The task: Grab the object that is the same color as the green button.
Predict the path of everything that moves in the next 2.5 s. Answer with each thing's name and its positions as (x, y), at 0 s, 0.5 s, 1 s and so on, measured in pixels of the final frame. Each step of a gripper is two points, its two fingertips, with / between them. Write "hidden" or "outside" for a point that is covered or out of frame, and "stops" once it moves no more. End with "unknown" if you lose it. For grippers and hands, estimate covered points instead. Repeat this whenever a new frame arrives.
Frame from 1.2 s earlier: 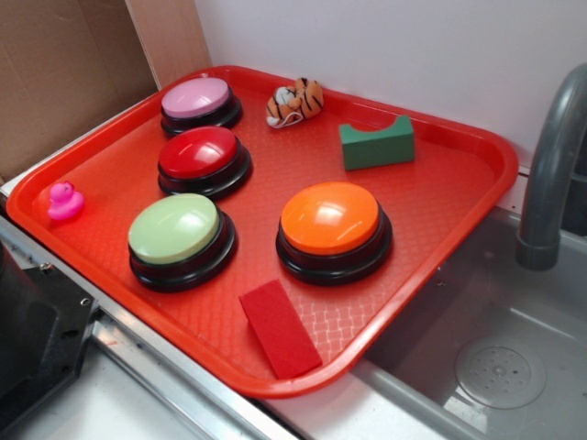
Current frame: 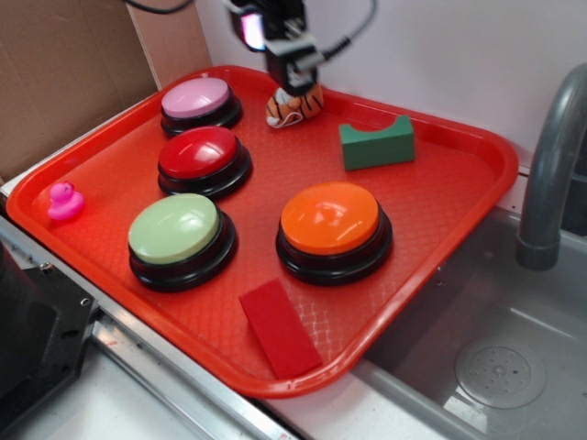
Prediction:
green arch block: (377, 145) (377, 145) (378, 145) (378, 145) (379, 142) (299, 64)
robot's right gripper: (273, 63)/(305, 97) (339, 124)/(352, 164) (360, 144)/(367, 180) (355, 155)/(365, 183) (348, 148)/(361, 174) (226, 65)/(253, 91)

